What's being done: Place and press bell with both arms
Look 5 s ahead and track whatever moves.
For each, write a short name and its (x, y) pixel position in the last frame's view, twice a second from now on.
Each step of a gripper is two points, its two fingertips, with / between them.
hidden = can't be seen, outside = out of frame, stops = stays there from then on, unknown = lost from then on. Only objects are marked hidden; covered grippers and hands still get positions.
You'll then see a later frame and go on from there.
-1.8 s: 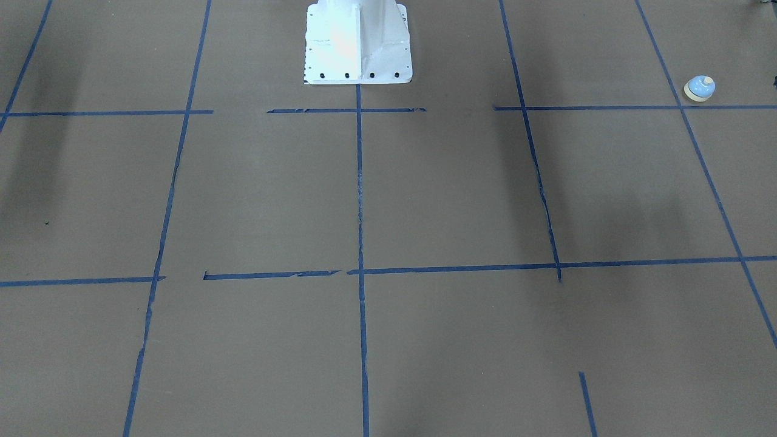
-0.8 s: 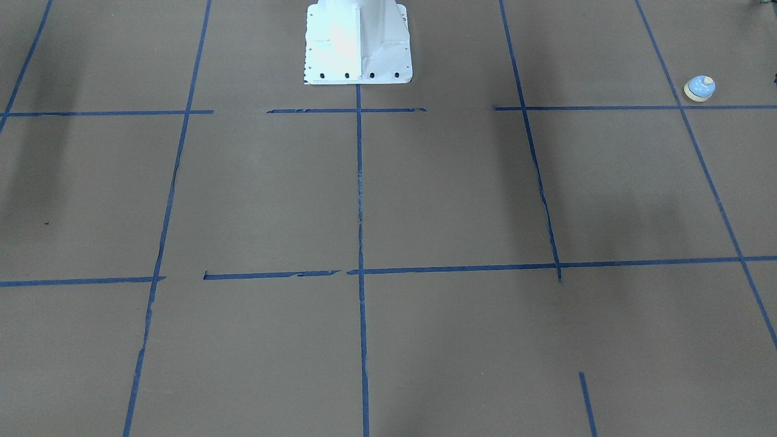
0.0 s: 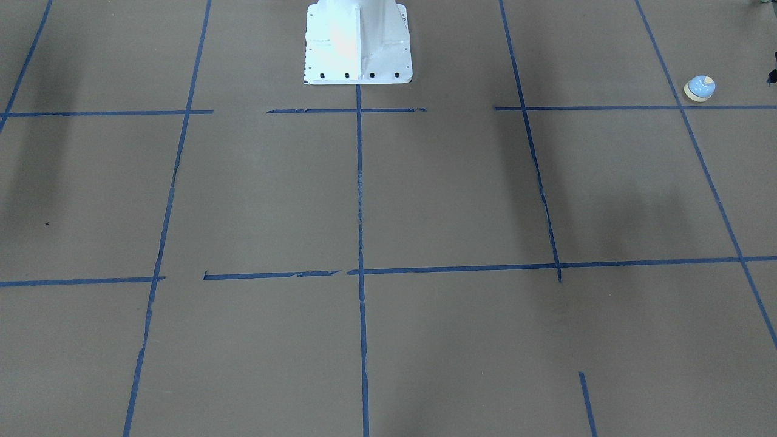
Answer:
light blue call bell: (699, 89) (699, 89) (699, 89) (699, 89) (699, 89) (699, 89) (699, 89) (698, 90) (685, 98) (614, 123) (544, 149)
robot's left gripper: outside/(763, 82) outside/(746, 88) (763, 95)/(726, 88) (744, 91)/(710, 84) (728, 87)/(696, 78) (725, 87)/(693, 78) (720, 89)/(689, 78) (714, 90)/(687, 80) (700, 98)/(679, 90) (660, 121)/(637, 112) (583, 153)/(559, 146)

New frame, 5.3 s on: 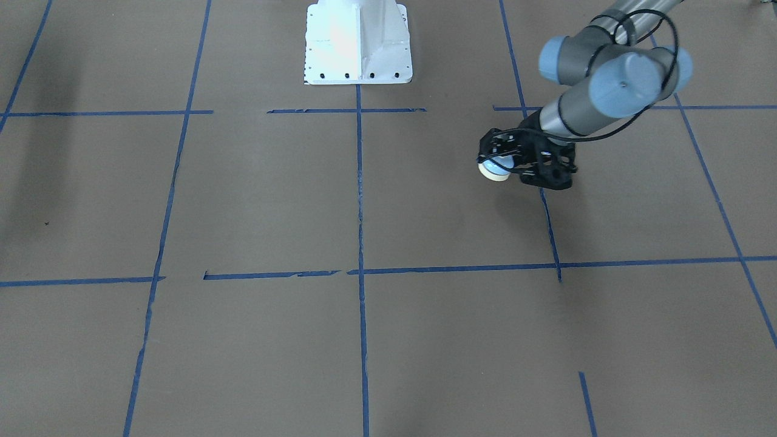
light blue call bell: (495, 166) (404, 203) (380, 216) (367, 226) (358, 232) stops
robot's left gripper: (505, 165)/(479, 160) (416, 194)/(387, 196) (376, 211)/(348, 218) (375, 216)/(346, 223) (377, 213)/(337, 222) (409, 190)/(368, 200) (482, 161)/(443, 168) (536, 134)/(497, 136) (549, 124)/(510, 125) stops
robot's right gripper: outside outside outside outside outside (45, 139)/outside (251, 155)/(203, 157) (344, 178)/(324, 177) (362, 212)/(362, 212) (364, 228)/(364, 228) (368, 232)/(368, 232)

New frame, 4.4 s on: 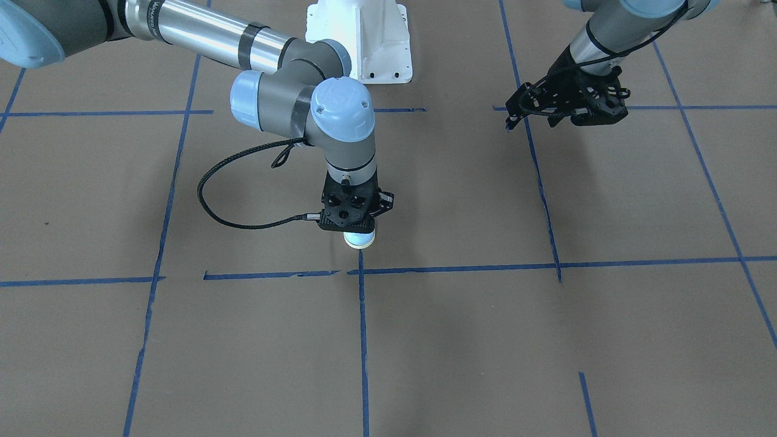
robot's left gripper: (549, 124)/(510, 126) (548, 124)/(510, 126) (548, 124)/(510, 126) (547, 124)/(509, 126) (547, 124)/(508, 126) (546, 123)/(508, 125) (546, 123)/(508, 124) (533, 123)/(494, 124) (475, 145)/(434, 146) (400, 180)/(357, 187) (397, 186)/(353, 192)
robot's right gripper: (361, 225)/(361, 225) (367, 232)/(367, 232) (366, 232)/(366, 232) (363, 231)/(363, 231) (358, 230)/(358, 230) (357, 229)/(357, 229) (342, 211)/(342, 211) (269, 200)/(269, 200) (170, 185)/(156, 186) (116, 160)/(64, 167) (109, 157)/(55, 165)

